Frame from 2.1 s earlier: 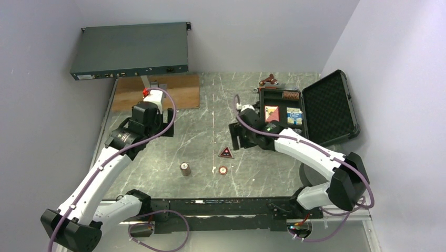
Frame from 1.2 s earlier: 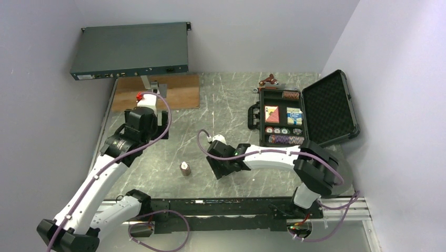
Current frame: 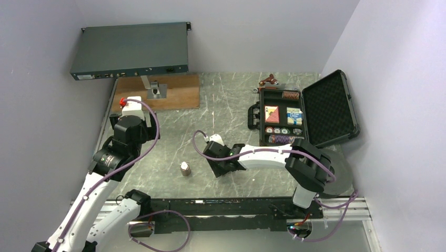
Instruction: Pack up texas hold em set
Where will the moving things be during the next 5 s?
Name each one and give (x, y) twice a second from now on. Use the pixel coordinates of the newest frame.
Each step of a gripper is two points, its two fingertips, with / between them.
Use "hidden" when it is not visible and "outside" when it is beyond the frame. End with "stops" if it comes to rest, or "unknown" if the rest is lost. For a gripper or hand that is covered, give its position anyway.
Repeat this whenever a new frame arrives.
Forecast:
robot's right gripper: (217, 172)/(226, 167) (218, 173)/(227, 168) (219, 173)/(225, 169) (223, 174)/(229, 170) (229, 171)/(234, 167) (225, 165)/(239, 158) (216, 155)/(232, 148) (218, 155)/(234, 149) (219, 155)/(232, 150) (220, 155)/(231, 150) (219, 148)/(230, 143)

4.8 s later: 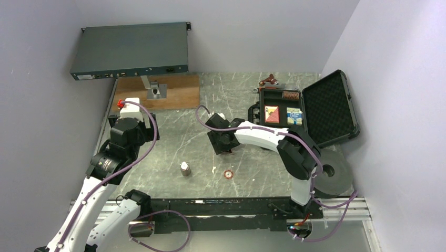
black and red triangular button: (226, 150) (238, 136) (248, 125) hidden (272, 111) (272, 111) (272, 112) hidden hidden hidden hidden
robot's left gripper: (129, 125)/(154, 124) (129, 126)/(153, 124) (130, 125)/(154, 124) (132, 125)/(156, 124) (133, 125)/(157, 125) (133, 125)/(157, 125) (133, 125)/(157, 125) (140, 127)/(163, 128) (163, 150)/(183, 153) (173, 160)/(192, 164) (178, 165)/(190, 168)
robot's right gripper: (220, 151)/(231, 146) (222, 142)/(233, 137) (242, 121)/(254, 118) (260, 107)/(273, 106) (267, 106)/(279, 106) (266, 108)/(278, 108) (264, 109)/(281, 110) (255, 103)/(273, 103) (248, 119)/(266, 118) stops

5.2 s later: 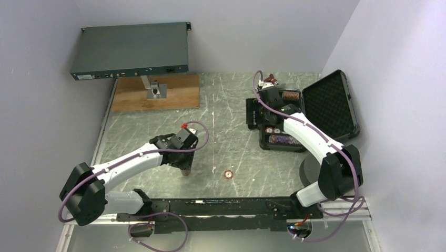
stack of brown poker chips: (185, 169) (187, 163) (189, 150) (194, 142) (206, 141) (210, 143) (211, 143) (213, 140) (215, 132) hidden (267, 95)
robot's left gripper: (181, 166)/(189, 167) (183, 161)/(190, 163) (181, 148)/(188, 151) (188, 139)/(195, 142) (201, 136)/(207, 138) (204, 137)/(210, 139) (206, 138)/(212, 140) (193, 123)/(209, 130) (157, 110)/(180, 116) (172, 115)/(190, 124) (207, 134)/(217, 148)
robot's right gripper: (248, 119)/(266, 118) (243, 121)/(261, 119) (231, 133)/(247, 126) (214, 158)/(220, 139) (207, 156)/(213, 138) (205, 149)/(211, 135) (206, 145)/(209, 138) (208, 148)/(212, 140) (213, 121)/(220, 117) (247, 98)/(254, 102) (268, 89)/(272, 95)

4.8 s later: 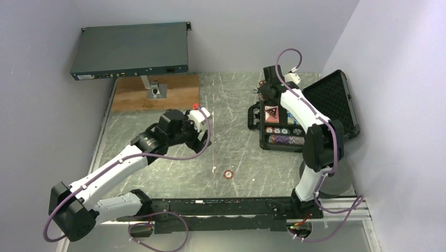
stack of brown poker chips: (264, 95) (271, 95) (272, 94) stops
robot's left gripper: (200, 129)/(211, 143) (220, 145)/(225, 162) (228, 159)/(228, 175) (229, 162)/(228, 178) (229, 162)/(228, 177) (228, 160)/(228, 175) (231, 164)/(231, 178) (230, 165)/(230, 179) (230, 165)/(233, 178) (229, 168)/(232, 179) (230, 171)/(232, 178)
robot's right gripper: (264, 91)/(268, 97) (273, 93)/(276, 99) (274, 92)/(275, 98) (273, 88)/(275, 99) (272, 80)/(273, 96) (272, 80)/(275, 96) (277, 80)/(280, 97) (281, 87)/(285, 104) (282, 89)/(288, 106) stops

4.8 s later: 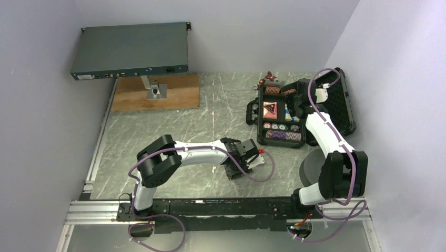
robot's left gripper: (229, 170)/(232, 179) (229, 170)/(232, 177) (228, 164)/(231, 171) (237, 156)/(240, 160) (241, 174)/(243, 188) (248, 195)/(241, 208) (258, 197)/(248, 206) (262, 202)/(251, 209) (261, 208)/(250, 213) (259, 209)/(253, 212) (257, 210)/(255, 211)
robot's right gripper: (283, 88)/(289, 105) (284, 89)/(290, 106) (286, 85)/(292, 102) (290, 84)/(296, 101) (294, 86)/(302, 103) (295, 90)/(304, 107) stops

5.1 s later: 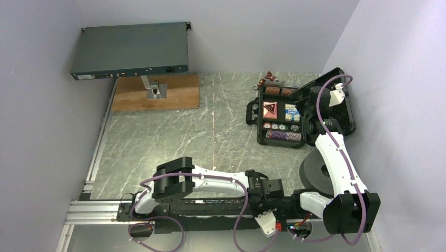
red and white poker chip: hidden hidden (244, 192) (242, 186) (242, 185) (242, 185) (242, 185) (242, 185) (242, 185) hidden (241, 180)
robot's left gripper: (256, 209)/(254, 210) (250, 199)/(244, 205) (247, 183)/(245, 189) (242, 169)/(240, 187) (243, 167)/(250, 184) (240, 175)/(249, 188) (238, 180)/(246, 191) (240, 182)/(245, 188) (240, 182)/(245, 188) (239, 176)/(244, 182) (238, 171)/(245, 179)
robot's right gripper: (294, 92)/(305, 108) (292, 96)/(303, 112) (290, 97)/(301, 113) stops

